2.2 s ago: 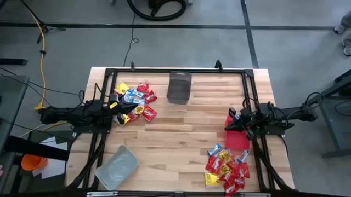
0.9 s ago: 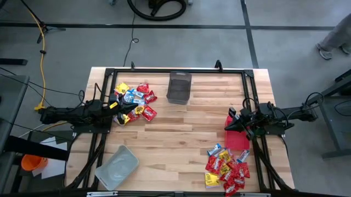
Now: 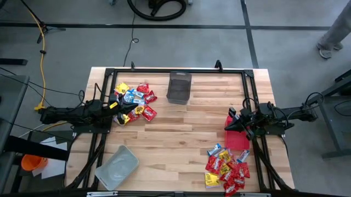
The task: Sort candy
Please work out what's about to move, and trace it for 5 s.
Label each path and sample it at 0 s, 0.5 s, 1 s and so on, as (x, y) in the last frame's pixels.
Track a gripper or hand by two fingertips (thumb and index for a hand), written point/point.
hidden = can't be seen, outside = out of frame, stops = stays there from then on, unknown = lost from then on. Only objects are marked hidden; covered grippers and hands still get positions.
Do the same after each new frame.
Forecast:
yellow candy packet: (139, 110) (139, 110) (139, 110) (139, 110) (139, 110) (139, 111) (133, 124) (120, 148) hidden hidden (120, 164)
robot's left gripper: (138, 105)/(138, 105) (132, 95)/(132, 95) (134, 91)/(135, 92) (127, 104)/(133, 106) (135, 105)/(141, 107) (137, 109)/(140, 110) (144, 100)/(145, 100) (122, 146)/(122, 146) (115, 163)/(115, 165) (117, 160)/(116, 167) (148, 113)/(149, 119)

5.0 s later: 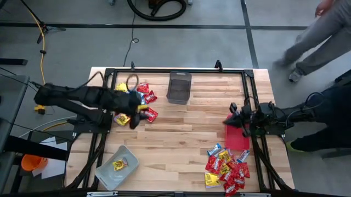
yellow candy packet: (224, 155) (224, 155) (224, 155) (224, 155) (224, 155) hidden hidden hidden (188, 126) (177, 117) (175, 118)
red candy packet: (214, 164) (214, 164) (214, 164) (214, 164) (214, 164) (214, 164) (210, 165) (204, 165) stops
bystander's hand: (316, 14)/(320, 15) (299, 30)/(302, 32) (281, 46)/(285, 49) (273, 54)/(277, 58) (274, 57)/(278, 61) (281, 59)/(285, 63) (292, 63)/(297, 66) (295, 67)/(299, 70) (302, 75)/(306, 79) (301, 77)/(304, 80) (299, 77)/(303, 80)
robot's left gripper: (149, 111)/(150, 117) (152, 99)/(154, 104) (148, 99)/(150, 105) (138, 96)/(139, 102) (138, 96)/(139, 102) (138, 94)/(139, 100) (138, 92)/(139, 98) (139, 93)/(140, 99) (165, 117)/(164, 124) (174, 119)/(173, 127) (174, 117)/(174, 125)
robot's right gripper: (222, 121)/(222, 121) (238, 92)/(238, 92) (192, 120)/(192, 120) (212, 141)/(213, 139) (229, 160)/(236, 158) (227, 155)/(234, 154) (224, 158)/(229, 157) (227, 158)/(227, 158) (189, 124)/(189, 124) (178, 119)/(178, 119) (176, 123)/(176, 123)

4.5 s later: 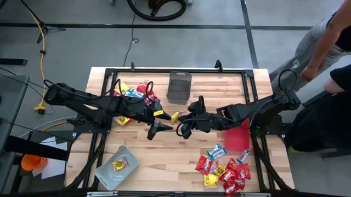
yellow candy packet: (177, 117) (175, 118) (173, 119) (170, 119) (166, 118) (139, 138) (123, 162) (122, 168) stops
robot's left gripper: (174, 119)/(173, 127) (174, 117)/(174, 125) (174, 120)/(174, 126) (174, 122)/(174, 123) (171, 121)/(171, 122) (138, 139)/(138, 140) (116, 169)/(116, 170) (118, 167)/(118, 173) (129, 136)/(130, 144) (123, 109)/(129, 114) (121, 117)/(127, 121)
robot's right gripper: (178, 119)/(178, 119) (176, 123)/(176, 123) (174, 123)/(174, 123) (174, 125)/(174, 124) (176, 127)/(180, 118) (178, 121)/(182, 110) (181, 120)/(185, 109) (181, 120)/(185, 109) (185, 121)/(189, 111) (190, 121)/(195, 112) (190, 119)/(195, 110)

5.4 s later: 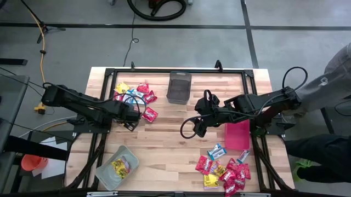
yellow candy packet: hidden hidden hidden (151, 114) (159, 120) (163, 121) (164, 121) (163, 121) (152, 126) (124, 155) (123, 166)
robot's left gripper: (121, 118)/(127, 123) (121, 119)/(124, 122) (126, 117)/(126, 117) (150, 114)/(150, 114) (155, 122)/(155, 122) (158, 121)/(158, 121) (159, 120)/(159, 121) (159, 119)/(159, 120) (150, 118)/(150, 118) (117, 158)/(117, 158) (117, 162)/(117, 164)
robot's right gripper: (190, 119)/(195, 110) (190, 119)/(195, 110) (190, 119)/(195, 109) (181, 121)/(184, 110) (166, 122)/(168, 112) (162, 127)/(164, 116) (162, 124)/(163, 119) (162, 125)/(163, 120) (164, 122)/(166, 110) (169, 120)/(171, 108) (169, 119)/(171, 108)

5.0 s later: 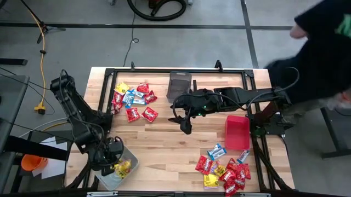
yellow candy packet: (218, 169) (218, 169) (218, 169) hidden hidden hidden hidden (180, 119) (171, 113) (167, 113) (163, 114)
robot's left gripper: (117, 162)/(117, 164) (129, 141)/(129, 148) (141, 110)/(143, 116) (142, 112)/(144, 119) (142, 114)/(144, 120) (142, 113)/(144, 120) (142, 111)/(144, 117) (152, 112)/(154, 119) (165, 111)/(167, 119) (166, 108)/(168, 115) (168, 115)/(168, 117)
robot's right gripper: (169, 119)/(171, 108) (171, 122)/(173, 111) (205, 160)/(208, 149) (220, 176)/(225, 167) (218, 171)/(225, 164) (220, 167)/(224, 163) (223, 165)/(223, 164) (190, 124)/(190, 124) (171, 111)/(171, 111) (171, 116)/(171, 116) (168, 118)/(168, 117)

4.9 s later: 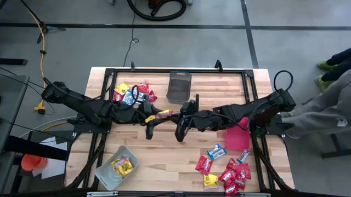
yellow candy packet: (165, 114) (159, 114) (131, 141) hidden (115, 175) stops
robot's left gripper: (168, 114)/(169, 119) (161, 115)/(161, 115) (123, 153)/(123, 154) (117, 165)/(117, 167) (119, 160)/(119, 167) (138, 103)/(142, 108) (125, 88)/(132, 91) (121, 88)/(128, 89) (121, 88)/(128, 89) (123, 89)/(126, 89) (125, 83)/(125, 83)
robot's right gripper: (168, 117)/(168, 117) (174, 115)/(178, 109) (184, 118)/(190, 109) (185, 118)/(191, 110) (185, 121)/(191, 112) (182, 111)/(190, 105) (188, 93)/(196, 87) (191, 82)/(197, 75) (190, 80)/(196, 75) (189, 81)/(195, 75) (187, 86)/(194, 79)

